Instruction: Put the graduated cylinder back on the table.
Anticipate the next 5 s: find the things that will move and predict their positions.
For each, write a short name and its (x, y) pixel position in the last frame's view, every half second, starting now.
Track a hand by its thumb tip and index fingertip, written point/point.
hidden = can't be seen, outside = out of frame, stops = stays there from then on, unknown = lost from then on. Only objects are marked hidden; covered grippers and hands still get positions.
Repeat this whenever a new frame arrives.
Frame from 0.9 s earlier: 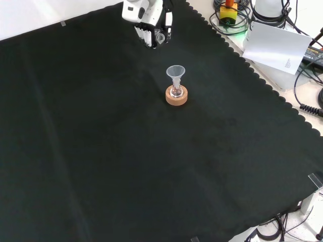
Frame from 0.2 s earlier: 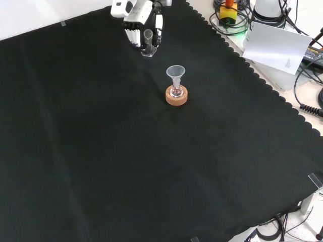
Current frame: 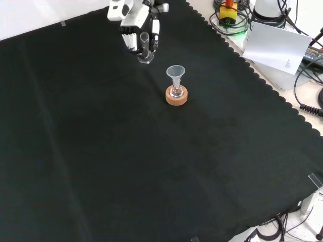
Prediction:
clear graduated cylinder: (145, 48) (137, 59) (133, 70) (127, 77) (123, 82) (122, 83) (124, 84) (124, 82) (123, 82) (122, 83) (120, 83)
white five-fingered robot hand: (152, 50)/(139, 53) (144, 62)/(132, 64) (140, 73)/(128, 75) (134, 80)/(123, 82) (129, 85)/(118, 87) (128, 87)/(117, 89) (131, 88)/(120, 90) (131, 86)/(119, 87) (131, 86)/(117, 87) (131, 86)/(115, 89) (130, 83)/(105, 85)

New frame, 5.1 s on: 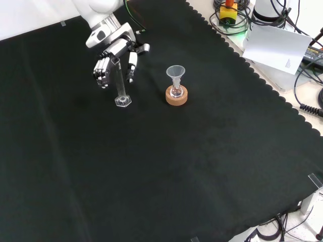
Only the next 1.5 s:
white five-fingered robot hand: (130, 82)/(102, 84) (127, 69)/(97, 68) (130, 44)/(99, 40) (131, 30)/(99, 23)

